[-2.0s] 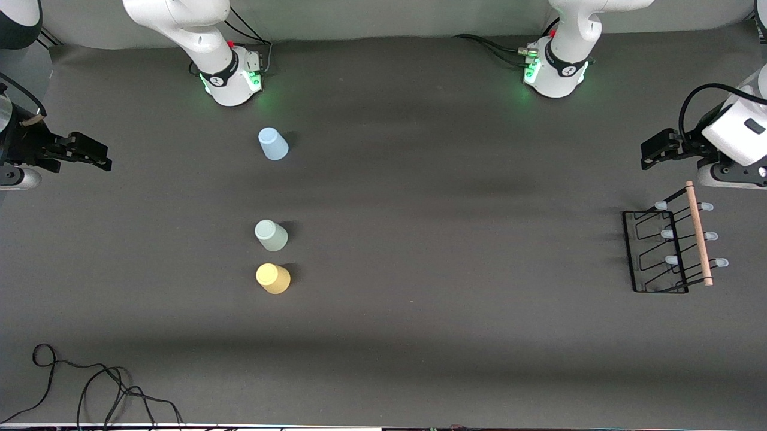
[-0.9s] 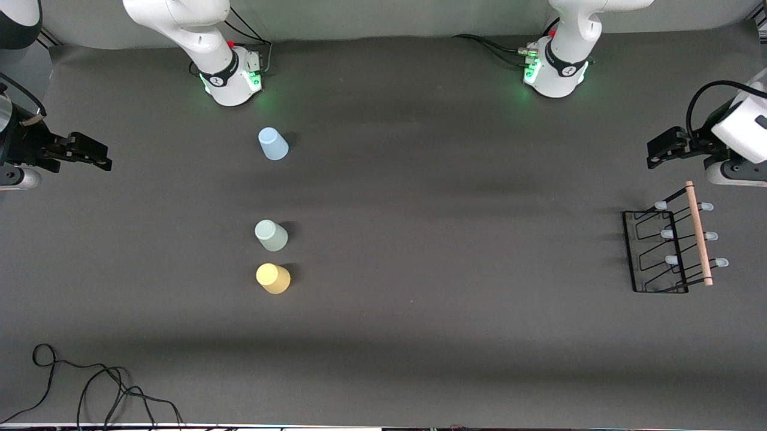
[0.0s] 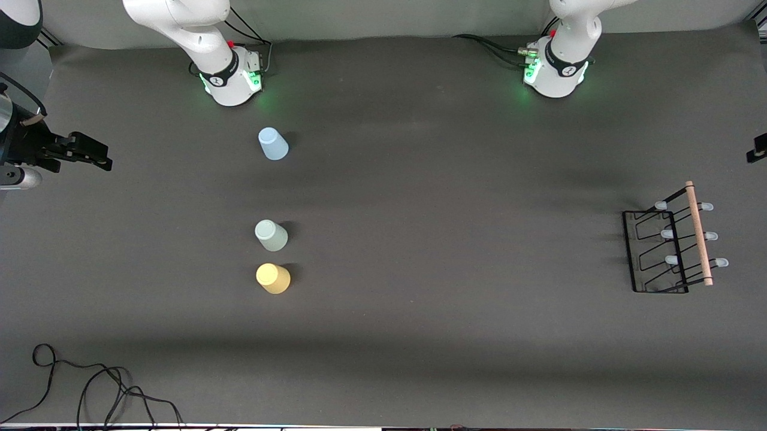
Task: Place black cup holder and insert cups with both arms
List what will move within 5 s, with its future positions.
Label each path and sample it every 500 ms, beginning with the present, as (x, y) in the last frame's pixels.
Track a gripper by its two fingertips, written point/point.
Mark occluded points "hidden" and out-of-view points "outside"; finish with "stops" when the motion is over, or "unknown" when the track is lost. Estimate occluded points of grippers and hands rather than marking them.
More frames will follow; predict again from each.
black wire cup holder with wooden handle: (671, 243) (671, 243) (671, 243) (678, 238) (696, 225) (714, 212) (558, 215) (440, 216) (376, 217) (369, 223) (363, 229)
robot's left gripper: (750, 158)/outside (701, 199)/(745, 204) (671, 215)/(709, 221) (684, 220)/(695, 222) (737, 202)/(745, 203) (733, 186)/(742, 186) (574, 194)/(582, 193) (427, 181)/(434, 181) (369, 187)/(375, 187) (357, 198)/(363, 198) (353, 205)/(367, 204)
robot's right gripper: (61, 168)/(109, 166) (61, 167)/(109, 166) (61, 167)/(109, 166) (62, 167)/(109, 166) (62, 167)/(110, 165) (62, 167)/(110, 165) (62, 167)/(109, 165) (62, 167)/(109, 165) (62, 167)/(109, 165) (62, 166)/(110, 164) (85, 165)/(131, 162)

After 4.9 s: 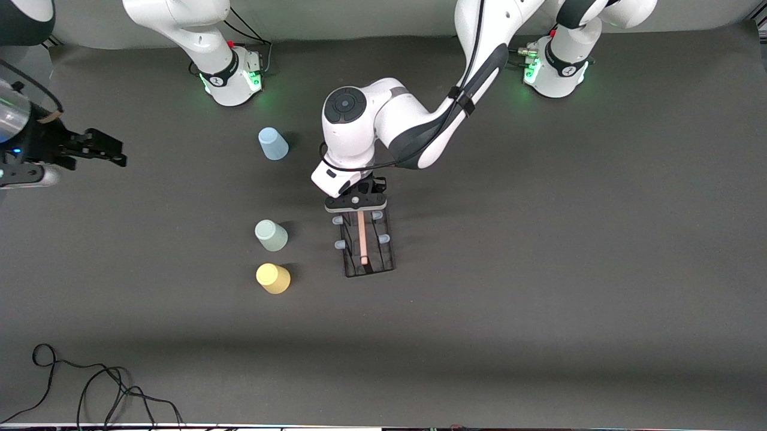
pale green cup: (271, 235) (271, 235) (271, 235) (271, 235) (271, 235) (278, 229) (296, 216) (315, 203) (327, 196) (333, 197) (333, 199)
robot's left gripper: (355, 204)/(364, 203) (357, 208)/(395, 205) (485, 198)/(529, 198) (624, 191)/(672, 194) (657, 167)/(707, 169) (657, 160)/(709, 162) (662, 160)/(715, 164) (665, 161)/(718, 164) stops
robot's right gripper: (77, 165)/(124, 162) (132, 189)/(173, 184) (204, 222)/(239, 219) (237, 241)/(268, 239) (249, 238)/(279, 237) (253, 232)/(277, 232) (247, 224)/(270, 226) (301, 196)/(324, 202) (314, 189)/(337, 194) (317, 190)/(345, 196) (285, 203)/(319, 209)

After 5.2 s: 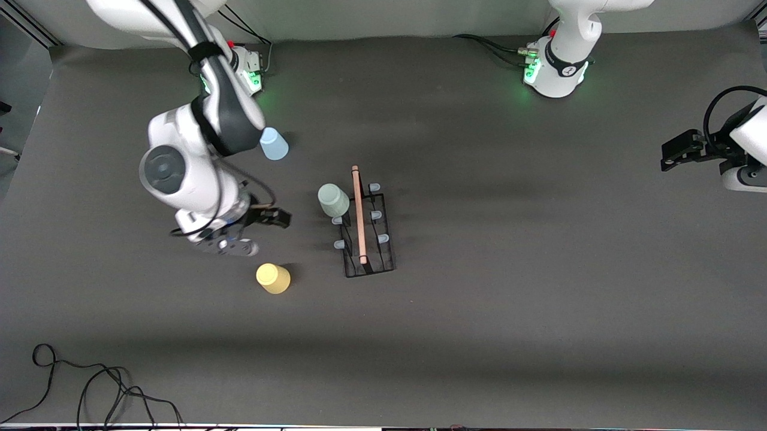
yellow cup: (273, 278) (273, 278) (273, 278) (275, 280) (282, 251) (302, 247) (324, 249) (343, 250) stops
robot's right gripper: (251, 220)/(286, 224) (233, 262)/(266, 265) (248, 275)/(279, 279) (261, 281)/(282, 283) (260, 254)/(283, 257) (303, 233)/(326, 241) (322, 246)/(344, 254) (310, 243)/(342, 256) (199, 201)/(238, 209) (77, 159)/(123, 161) (74, 160)/(120, 162)

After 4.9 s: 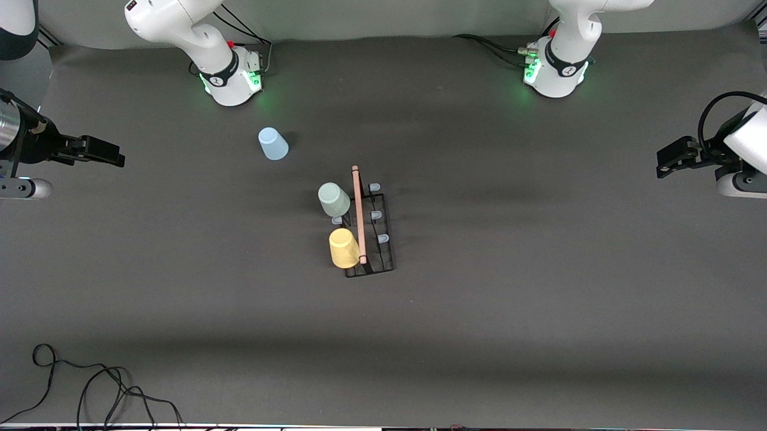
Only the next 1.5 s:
robot's right gripper: (76, 160)/(121, 162) (66, 162)/(113, 163) (56, 165)/(103, 164) (63, 163)/(110, 161)

